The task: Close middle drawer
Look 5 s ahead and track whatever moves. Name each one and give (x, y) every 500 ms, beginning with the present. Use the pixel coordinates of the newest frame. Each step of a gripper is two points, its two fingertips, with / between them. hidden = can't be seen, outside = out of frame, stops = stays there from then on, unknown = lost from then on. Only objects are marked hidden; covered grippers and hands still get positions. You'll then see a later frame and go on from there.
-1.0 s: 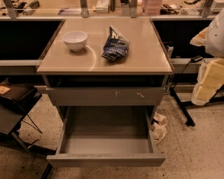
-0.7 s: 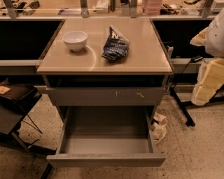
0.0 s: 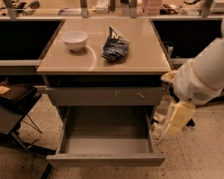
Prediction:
robot gripper: (161, 78)/(166, 136) (153, 101)/(154, 159) (152, 105)/(152, 163) (149, 127)/(148, 175) (145, 153)/(144, 178) (145, 155)/(143, 178) (145, 157)/(142, 178) (144, 162)/(140, 178) (141, 166)/(137, 178) (138, 162)/(133, 178) (136, 158)/(129, 178)

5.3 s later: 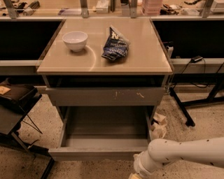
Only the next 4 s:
gray middle drawer: (106, 131) (106, 128) (106, 126) (106, 124) (106, 121) (106, 119) (106, 117) (106, 114) (106, 112)
robot gripper: (134, 155)/(126, 178) (133, 150)/(126, 178) (133, 145)/(125, 177) (133, 141)/(125, 173) (133, 138)/(125, 168) (132, 136)/(126, 162) (131, 133)/(126, 154) (131, 128)/(125, 149) (132, 121)/(126, 139)

